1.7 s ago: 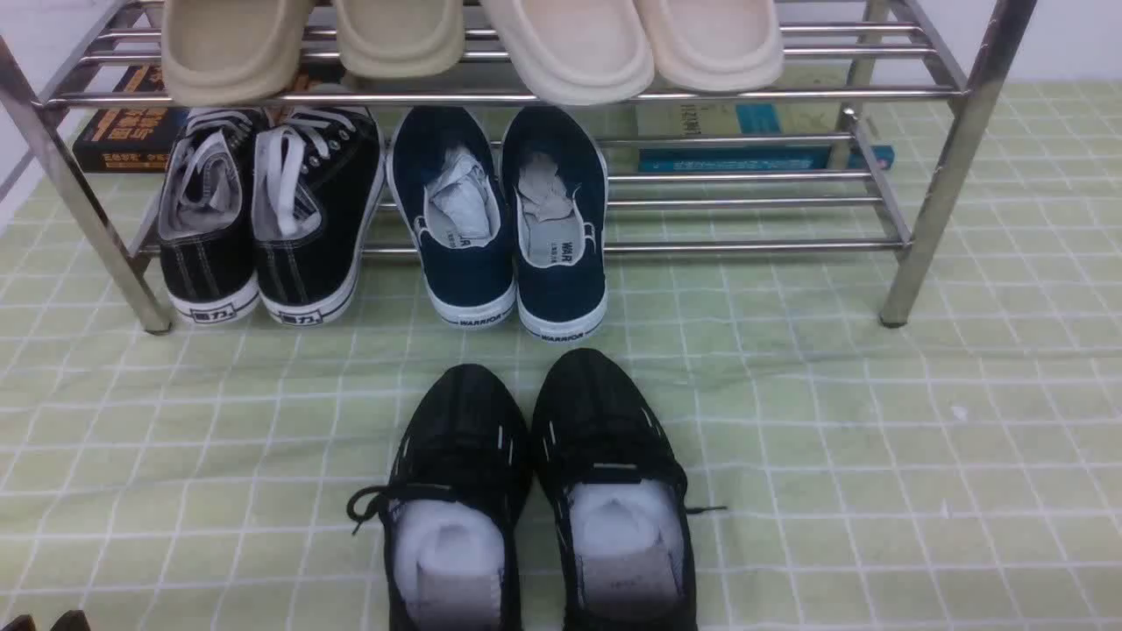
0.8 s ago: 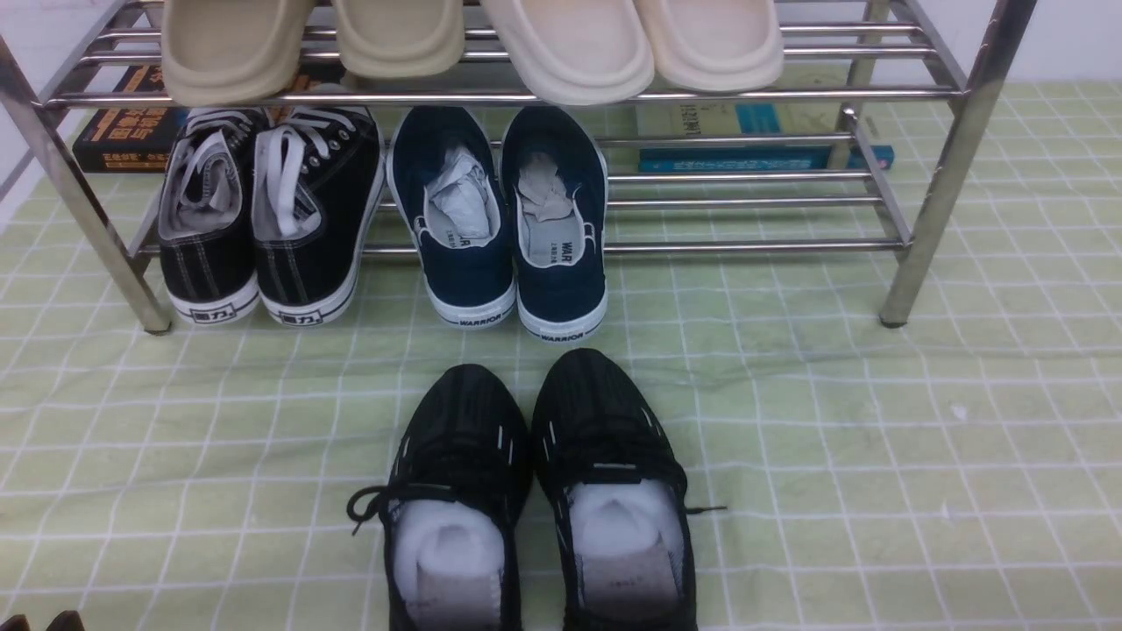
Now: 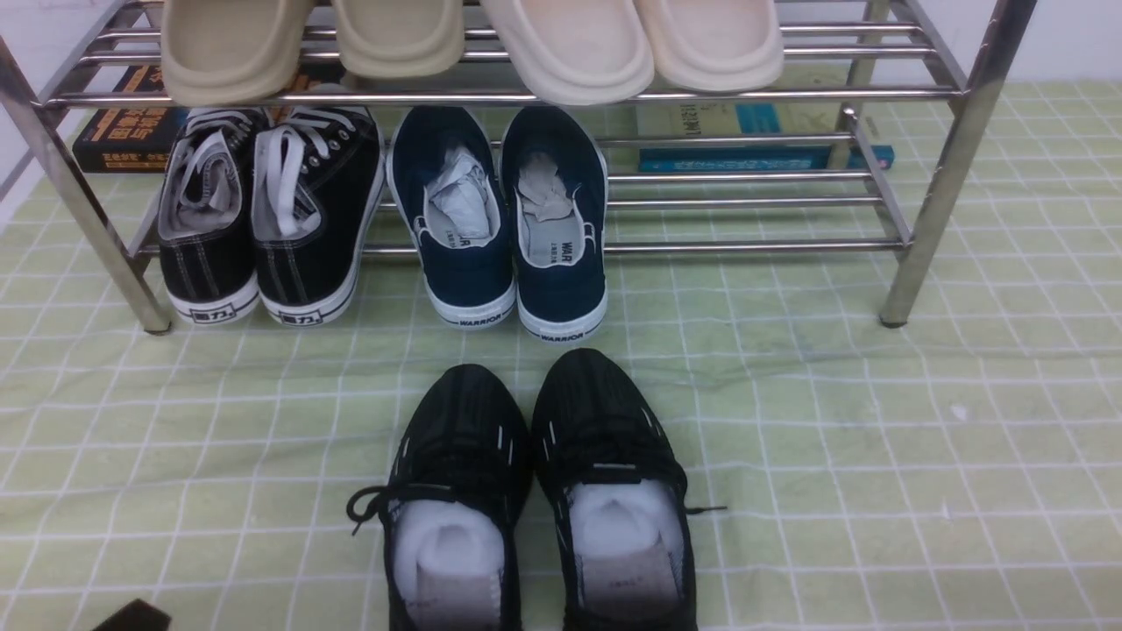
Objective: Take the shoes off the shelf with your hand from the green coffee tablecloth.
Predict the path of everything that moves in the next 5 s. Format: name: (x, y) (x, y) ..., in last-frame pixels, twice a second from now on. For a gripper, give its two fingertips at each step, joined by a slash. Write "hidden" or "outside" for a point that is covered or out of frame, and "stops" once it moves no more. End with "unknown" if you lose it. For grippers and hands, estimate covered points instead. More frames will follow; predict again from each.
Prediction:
black canvas sneaker with white laces: (210, 217) (210, 217) (210, 217) (210, 217) (210, 217) (210, 217) (210, 220) (158, 236) (127, 339) (135, 496) (172, 503)
robot's left gripper: outside outside/(119, 628) (80, 496)/(80, 496) (183, 344)/(192, 341) (103, 261)/(167, 233) (134, 234)/(194, 210) (171, 257)/(209, 242) (105, 250)/(107, 249) outside (23, 553)/(26, 552) (77, 567)/(81, 565)

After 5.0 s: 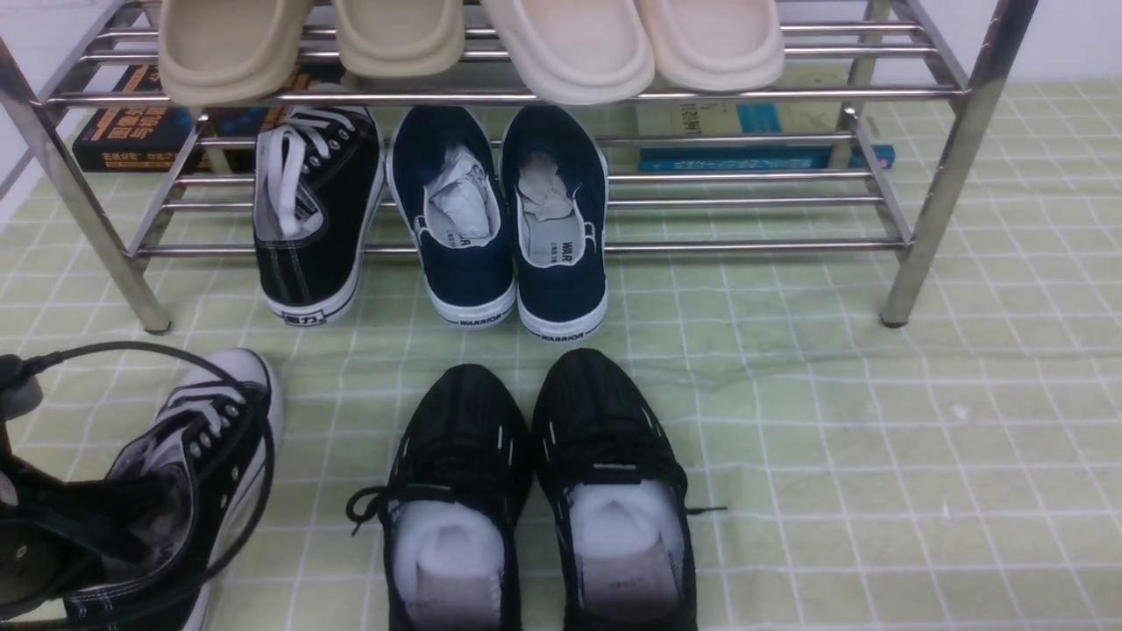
black canvas sneaker with white laces: (172, 503) (151, 504) (139, 504) stops
black canvas sneaker with white laces: (316, 210) (316, 210) (316, 210) (316, 210) (316, 210) (316, 210) (316, 210) (313, 211) (299, 228) (276, 294) (251, 402)
robot's left gripper: (77, 567)/(81, 565) (50, 548)/(54, 545) (30, 564)/(46, 556) outside/(28, 522) (25, 362)/(25, 362) (167, 242)/(208, 224) (244, 260)/(297, 237) (266, 267)/(293, 255) (252, 250)/(254, 249) (196, 322)/(199, 321) (155, 464)/(161, 462)

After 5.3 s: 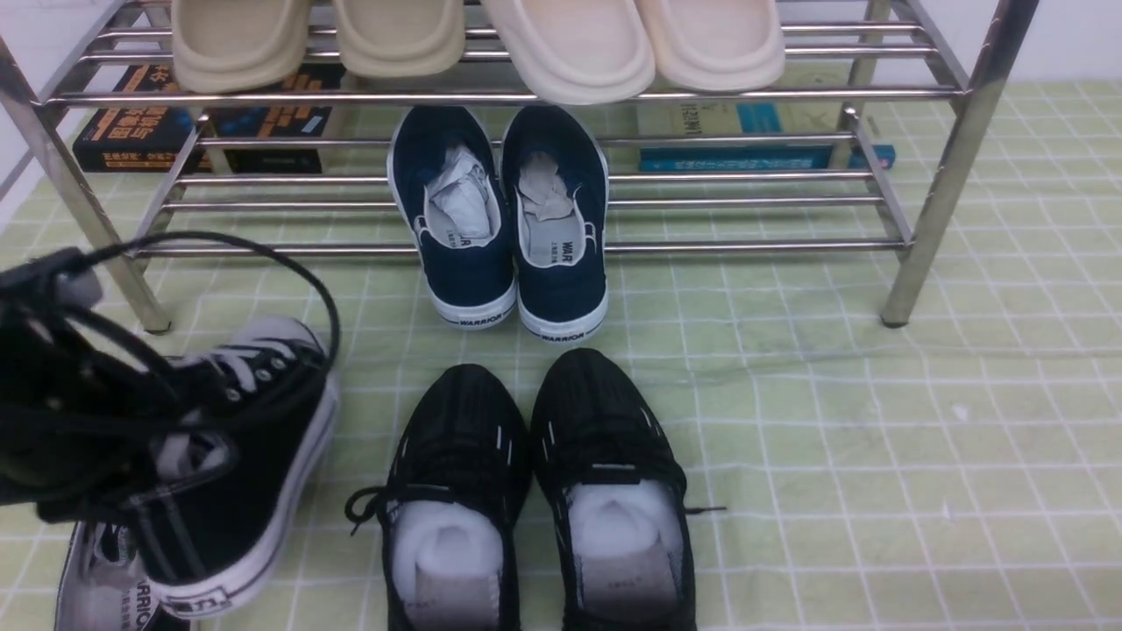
black canvas sneaker with white laces: (237, 466) (285, 485) (303, 494) stops
robot's left gripper: (155, 510)/(161, 508) (229, 474)/(236, 472) (200, 511)/(246, 497) (39, 458)/(59, 458) outside (66, 580)/(68, 581) outside outside outside stops

